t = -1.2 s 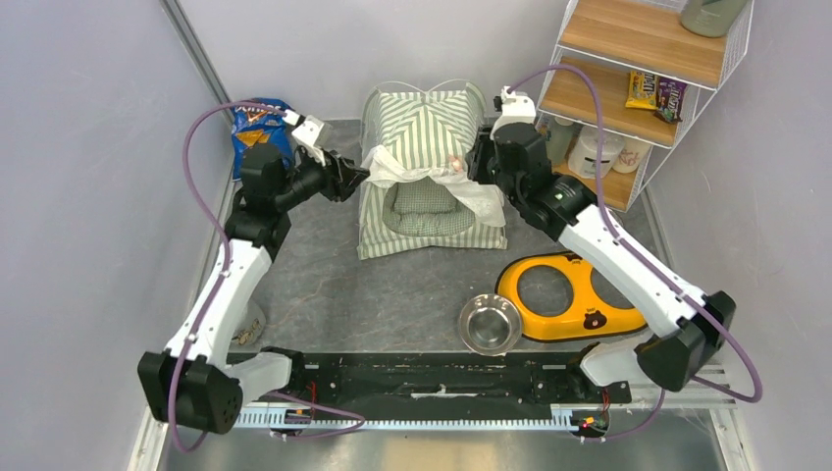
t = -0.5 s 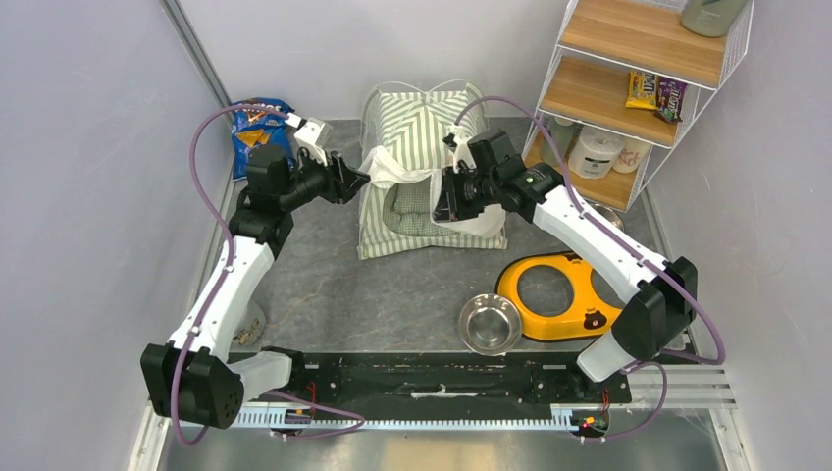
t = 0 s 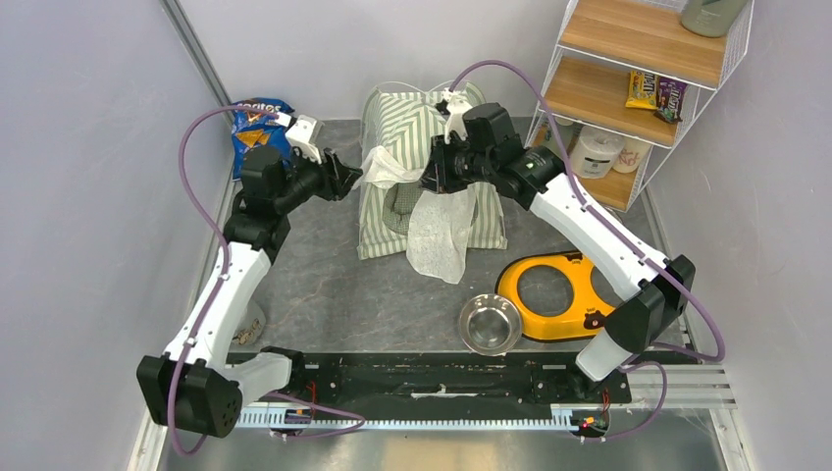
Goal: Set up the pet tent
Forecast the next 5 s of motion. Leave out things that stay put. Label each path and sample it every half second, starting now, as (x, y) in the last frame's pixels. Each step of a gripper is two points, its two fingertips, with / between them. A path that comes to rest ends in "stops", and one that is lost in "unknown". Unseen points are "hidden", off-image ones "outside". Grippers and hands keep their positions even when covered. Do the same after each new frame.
green striped pet tent: (429, 172) (429, 172) (429, 172) (429, 172) (428, 172) (424, 171) (416, 169) (411, 169) stops
steel pet bowl: (490, 324) (490, 324) (490, 324) (490, 324) (490, 324) (490, 324) (483, 319) (469, 308) (477, 291) (525, 282) (544, 285)
robot's left gripper: (347, 164)/(360, 169) (334, 164)/(349, 168) (333, 164)/(348, 169) (353, 168)/(366, 172) (373, 175)/(381, 180) (374, 179)/(374, 179) (351, 172)/(351, 172) (341, 169)/(354, 175) (325, 158)/(349, 165) (311, 170)/(337, 172) (310, 174)/(337, 176)
robot's right gripper: (419, 185)/(422, 184) (402, 161)/(402, 161) (391, 201)/(391, 201) (438, 203)/(443, 199) (458, 214)/(479, 208) (488, 289)/(512, 285) (484, 296)/(506, 292) (486, 303)/(498, 302) (497, 293)/(497, 293) (560, 286)/(560, 286) (566, 301)/(566, 301)

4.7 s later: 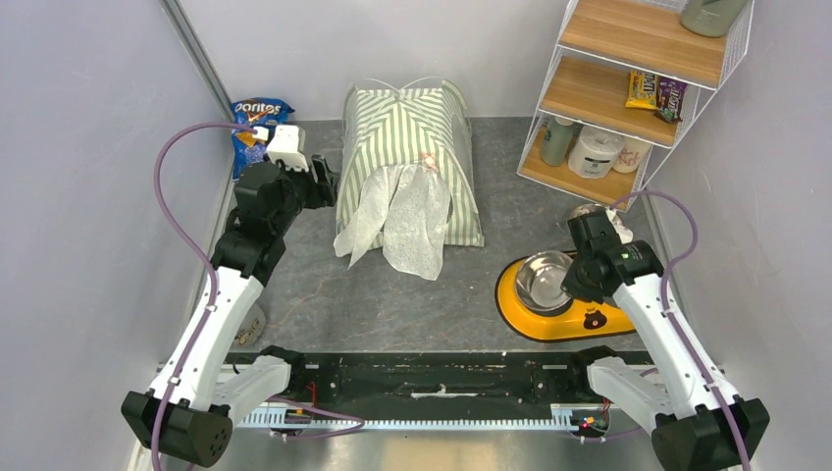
steel pet bowl: (595, 226) (595, 226) hidden (596, 227) (597, 228) (598, 227) (599, 230) (607, 250) (615, 270) (619, 281) (619, 282)
robot's left gripper: (310, 171)/(337, 173) (309, 176)/(336, 177) (308, 177)/(335, 179) (309, 177)/(335, 179) (314, 175)/(340, 178) (316, 176)/(342, 179) (317, 176)/(343, 179) (318, 175)/(343, 179) (318, 176)/(344, 180) (317, 193)/(342, 195) (290, 234)/(316, 229)
robot's right gripper: (571, 295)/(571, 295) (558, 296)/(572, 305) (567, 280)/(594, 298) (572, 233)/(588, 242) (561, 223)/(579, 224) (572, 225)/(572, 225) (576, 216)/(576, 216) (602, 237)/(602, 237) (606, 261)/(606, 261) (589, 248)/(612, 260) (573, 207)/(606, 230)

